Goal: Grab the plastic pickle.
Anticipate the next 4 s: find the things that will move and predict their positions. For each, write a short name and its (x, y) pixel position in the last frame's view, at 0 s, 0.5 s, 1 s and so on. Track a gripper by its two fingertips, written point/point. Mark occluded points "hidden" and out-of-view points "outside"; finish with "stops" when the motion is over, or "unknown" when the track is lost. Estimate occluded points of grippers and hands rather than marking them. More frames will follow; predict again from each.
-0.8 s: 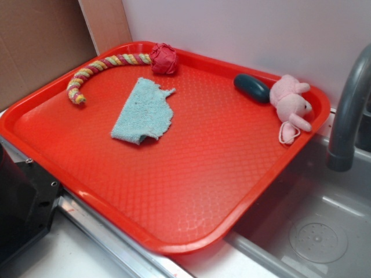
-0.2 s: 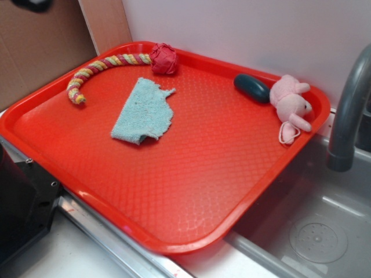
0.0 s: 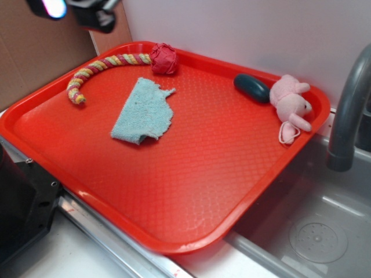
dark green plastic pickle: (252, 88) (252, 88) (252, 88) (252, 88) (251, 88) (250, 89) (243, 91) (200, 65) (136, 19)
pink plush bunny: (290, 107) (290, 107) (290, 107) (290, 107) (291, 108) (293, 111) (293, 114) stops
robot's right gripper: (64, 18)/(103, 26) (134, 41)/(179, 28) (136, 41)/(180, 27) (178, 75)/(220, 68) (207, 77)/(250, 70) (235, 85)/(279, 83) (236, 100)/(273, 99) (216, 114)/(247, 114) (149, 33)/(178, 32)

